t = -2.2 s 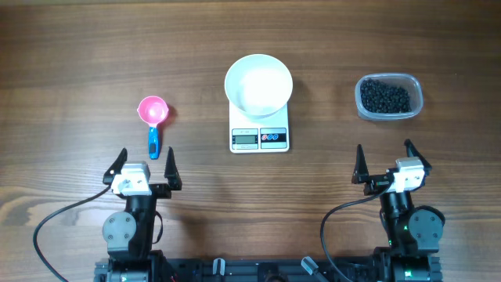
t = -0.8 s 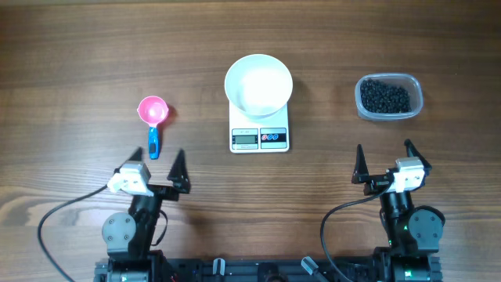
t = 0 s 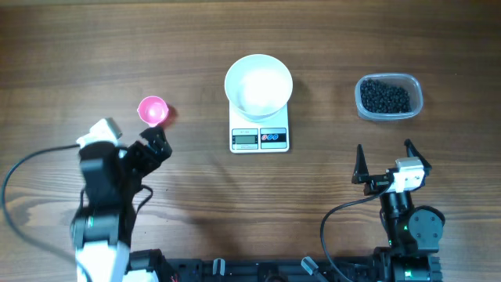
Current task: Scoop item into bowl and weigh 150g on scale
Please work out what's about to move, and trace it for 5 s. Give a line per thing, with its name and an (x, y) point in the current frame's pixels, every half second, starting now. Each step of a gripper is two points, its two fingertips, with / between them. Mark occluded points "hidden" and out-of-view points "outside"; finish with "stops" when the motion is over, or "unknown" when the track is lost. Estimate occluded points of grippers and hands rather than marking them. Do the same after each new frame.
pink scoop with blue handle: (153, 123) (153, 123) (153, 123) (153, 123) (154, 123) (155, 123) (156, 122) (156, 122) (158, 121) (160, 119) (161, 108)
left gripper: (154, 128)/(166, 139) (147, 130)/(161, 142) (149, 131)/(162, 137) (153, 130)/(167, 134) (156, 131)/(170, 135) (160, 131)/(175, 136) (162, 123)/(178, 128) (161, 118)/(176, 123) (169, 122)/(181, 126) (170, 126)/(177, 129) (171, 119)/(175, 122)

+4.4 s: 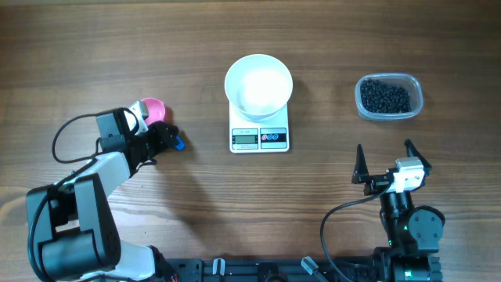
pink scoop with blue handle: (160, 121) (161, 110) (173, 104) (216, 110) (240, 102) (267, 96) (296, 105) (318, 116) (332, 107) (341, 113) (344, 118)
left gripper: (170, 127)/(177, 130) (171, 121)/(176, 124) (182, 119)/(185, 122) (221, 130)/(222, 134) (247, 123)/(247, 127) (276, 120)/(278, 123) (307, 129)/(310, 132) (328, 138)/(329, 141) (341, 130)/(343, 134) (350, 136)/(351, 139) (352, 141)/(353, 144)
right gripper: (359, 145)/(408, 140) (359, 145)/(408, 140) (359, 145)/(408, 140) (359, 145)/(408, 140) (350, 150)/(385, 142) (343, 156)/(366, 153) (340, 160)/(362, 166) (339, 162)/(360, 166) (341, 163)/(359, 164) (345, 162)/(360, 161) (348, 162)/(359, 160)

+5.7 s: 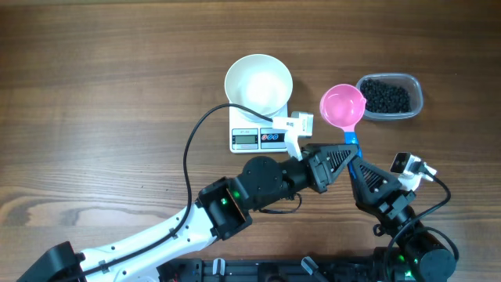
pink scoop with blue handle: (347, 125) (353, 120) (369, 106) (370, 93) (356, 83) (348, 72) (346, 76) (367, 76) (403, 75) (413, 75) (408, 79)
left gripper: (355, 146)/(356, 150) (353, 150)/(359, 153) (311, 145)/(317, 150) (245, 126)/(251, 141) (230, 120)/(236, 143) (225, 128)/(232, 151) (234, 134)/(240, 152) (228, 128)/(239, 148) (214, 117)/(230, 143) (220, 124)/(230, 149) (235, 130)/(239, 150)
right gripper: (352, 163)/(357, 158) (356, 157)/(361, 153) (368, 138)/(374, 136) (372, 117)/(378, 114) (362, 99)/(368, 95) (356, 94)/(362, 89) (355, 96)/(360, 92) (371, 95)/(377, 91) (398, 90)/(404, 86) (404, 85)/(409, 81) (406, 88)/(411, 84)

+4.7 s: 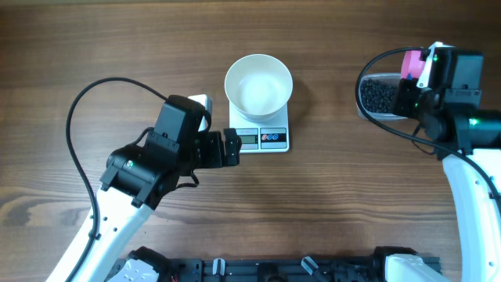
pink scoop with blue handle: (411, 74) (406, 82) (394, 84) (414, 63) (416, 60) stops
left gripper: (236, 130)/(240, 150) (234, 129)/(238, 150) (237, 132)/(243, 145) (259, 142)/(261, 161) (273, 139)/(276, 149) (275, 139)/(278, 146) stops
right gripper: (404, 83)/(409, 80) (407, 92)/(412, 87) (397, 96)/(402, 91) (416, 89)/(423, 86) (417, 85)/(424, 83) stops

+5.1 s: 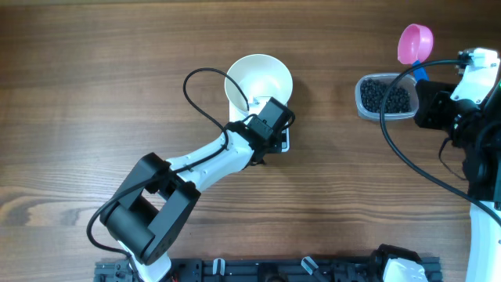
pink scoop with blue handle: (418, 58) (418, 58) (418, 58) (417, 60) (416, 63) (415, 63) (417, 49) (429, 21) (448, 2) (460, 1) hidden
left gripper: (276, 139)/(278, 145) (276, 139)/(278, 145) (276, 139)/(279, 145) (249, 131)/(254, 145) (222, 124)/(228, 146) (201, 117)/(209, 146) stops
right gripper: (418, 83)/(425, 81) (418, 83)/(425, 81) (418, 83)/(425, 81) (417, 85)/(424, 83) (416, 88)/(423, 85) (416, 87)/(423, 84) (418, 71)/(425, 69) (428, 46)/(435, 44) (444, 25)/(452, 23) (465, 11)/(472, 9) (479, 5)/(487, 4)

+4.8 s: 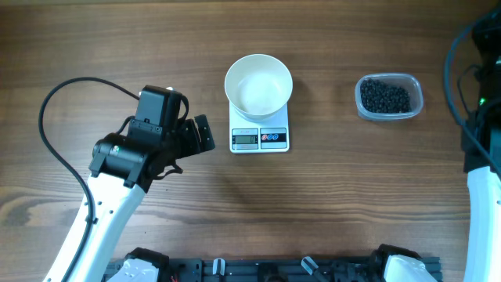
pink scoop with blue handle: hidden hidden (450, 1) (416, 13) (402, 31) (403, 64) (406, 63) (409, 62) (412, 60) stops
left gripper: (204, 116)/(213, 146) (204, 116)/(213, 146) (204, 116)/(213, 146) (212, 111)/(220, 139) (239, 129)/(247, 146) (250, 123)/(251, 153) (254, 120)/(254, 151) (257, 119)/(255, 151) (260, 119)/(257, 151) stops
right gripper: (479, 4)/(487, 2) (480, 8)/(488, 6) (446, 26)/(454, 24) (418, 39)/(425, 36) (405, 54)/(412, 51) (404, 80)/(410, 77) (407, 79)/(413, 76) (409, 78)/(416, 75) (412, 77)/(418, 74) stops

